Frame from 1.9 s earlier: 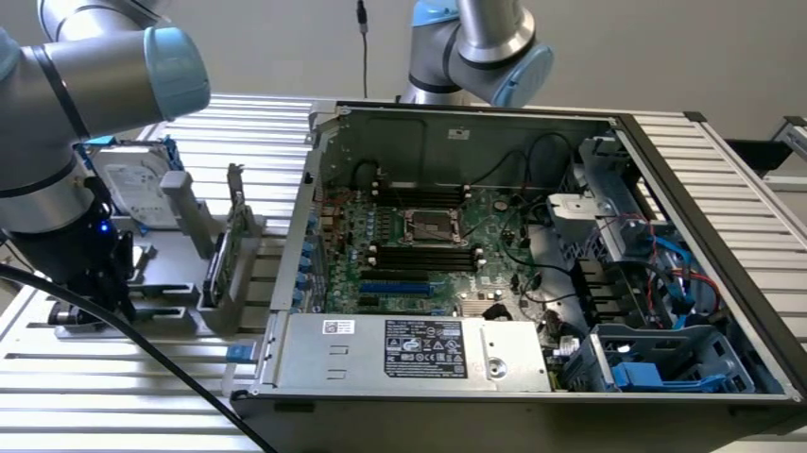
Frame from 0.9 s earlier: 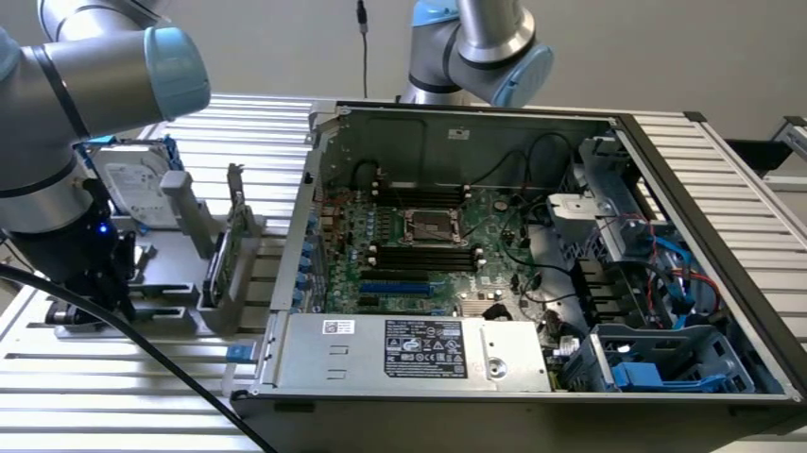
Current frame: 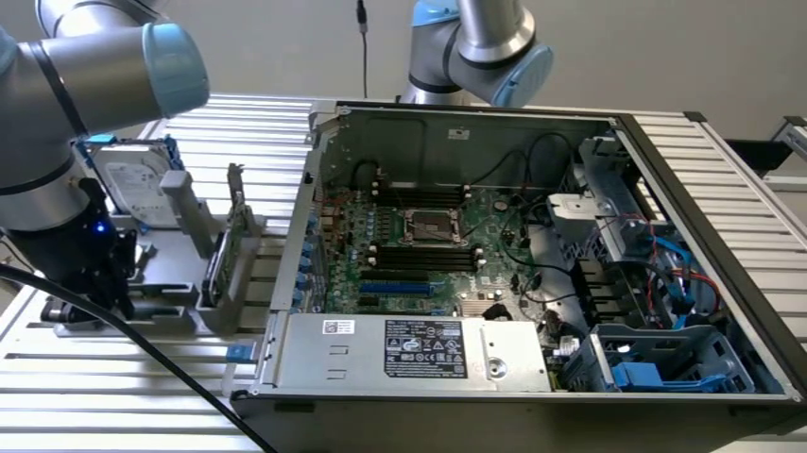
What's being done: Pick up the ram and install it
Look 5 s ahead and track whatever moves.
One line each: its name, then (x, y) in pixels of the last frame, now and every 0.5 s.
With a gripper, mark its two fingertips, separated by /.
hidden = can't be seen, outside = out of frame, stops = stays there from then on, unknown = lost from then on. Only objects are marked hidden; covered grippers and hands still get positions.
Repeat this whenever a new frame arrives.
green RAM stick: (124, 316) (116, 310) (110, 303) (104, 293) (102, 282) (113, 268) (123, 255) (136, 241) (153, 224) (169, 207) (189, 195)
gripper: (124, 315)/(122, 318) (121, 310)/(119, 313) (115, 303)/(113, 306) (107, 292)/(105, 295) (105, 281)/(103, 284) (115, 268)/(112, 271) (128, 254)/(126, 257) (142, 239)/(140, 242) (158, 223)/(156, 226) (174, 206)/(172, 209) (194, 190)/(192, 193)

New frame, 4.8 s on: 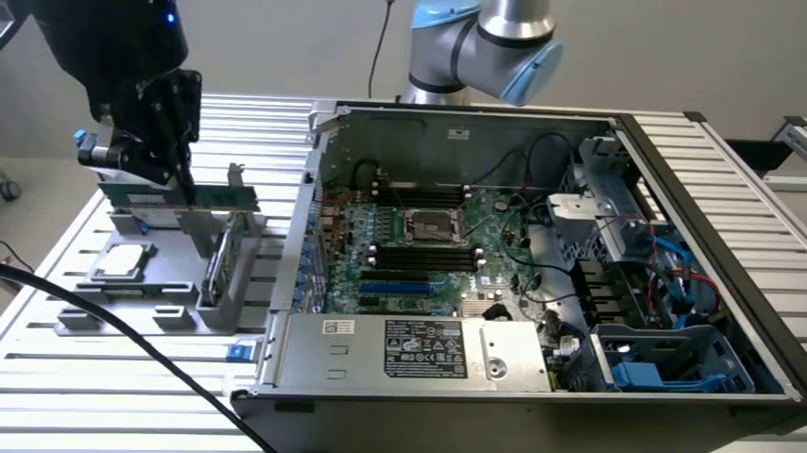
green RAM stick: (179, 198) (204, 192) (229, 187) (254, 182) (281, 180) (309, 180) (335, 180) (358, 179) (380, 178) (400, 177) (414, 175)
gripper: (185, 196)/(183, 199) (207, 185)/(206, 188) (233, 181)/(232, 184) (260, 179)/(259, 182) (287, 178)/(286, 181) (313, 178)/(312, 181) (340, 178)/(339, 181) (366, 179)/(366, 182) (387, 178)/(387, 180) (403, 176)/(403, 178) (416, 174)/(416, 176)

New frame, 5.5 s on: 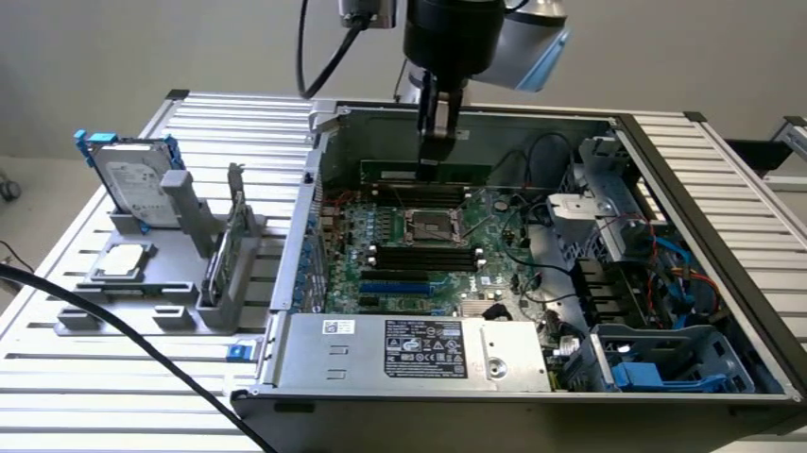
green RAM stick: (425, 174) (429, 175) (431, 177) (430, 181) (429, 187) (430, 193) (432, 199) stops
gripper: (427, 172)/(427, 174) (431, 171)/(431, 173) (430, 174)/(430, 176) (429, 178)/(429, 180) (429, 184)/(429, 186) (430, 190)/(430, 192) (432, 196)/(432, 198) (434, 201)/(434, 204) stops

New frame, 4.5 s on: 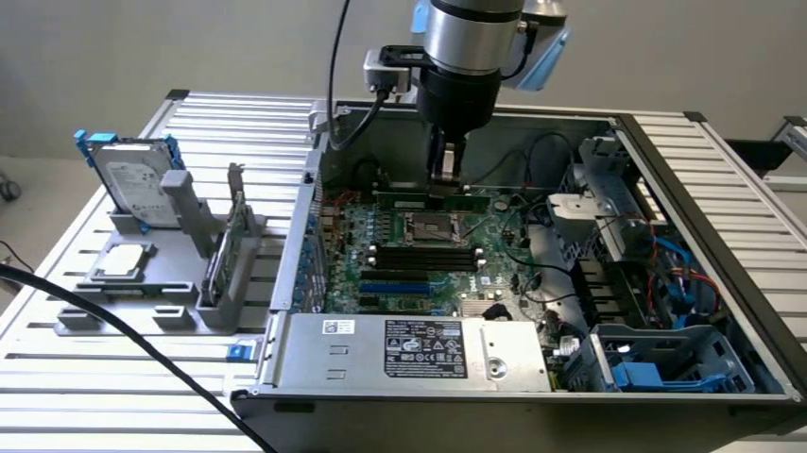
green RAM stick: (434, 204) (434, 204) (433, 208) (432, 215) (431, 222) (430, 229) (430, 234) (429, 238) (428, 243) stops
gripper: (433, 202)/(433, 204) (433, 202)/(433, 204) (433, 205)/(433, 207) (432, 212)/(432, 215) (431, 220)/(431, 222) (431, 226)/(431, 228) (430, 231)/(430, 233) (429, 236)/(429, 238) (428, 241)/(428, 243) (428, 245)/(428, 248) (427, 248)/(427, 250)

